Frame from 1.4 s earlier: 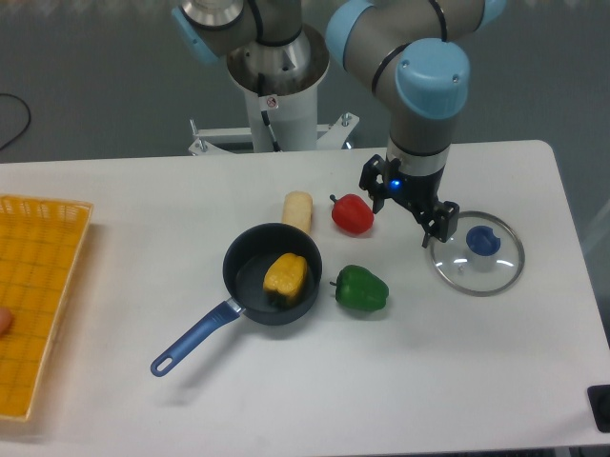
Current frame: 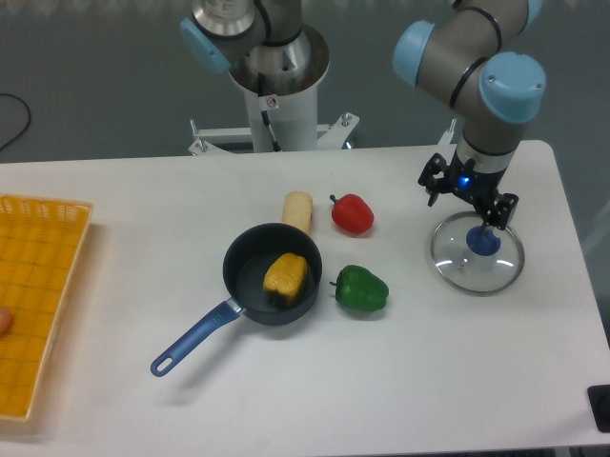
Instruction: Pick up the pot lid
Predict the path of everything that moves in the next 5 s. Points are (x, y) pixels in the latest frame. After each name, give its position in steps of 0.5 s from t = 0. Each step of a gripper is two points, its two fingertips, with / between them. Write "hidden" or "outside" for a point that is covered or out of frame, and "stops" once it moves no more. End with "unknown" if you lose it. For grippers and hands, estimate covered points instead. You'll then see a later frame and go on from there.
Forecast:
glass pot lid with blue knob: (477, 253) (477, 253) (477, 253) (477, 253) (477, 253) (477, 253) (479, 255) (481, 256) (480, 253) (466, 253) (449, 256)
gripper: (482, 229)/(437, 203) (486, 220)/(442, 195) (510, 241)/(467, 214) (517, 255)/(474, 228) (508, 258)/(467, 230) (504, 257)/(465, 230) (502, 253)/(473, 233) (501, 252)/(476, 235) (502, 251)/(476, 233) (487, 249)/(460, 231) (469, 254)/(442, 236)

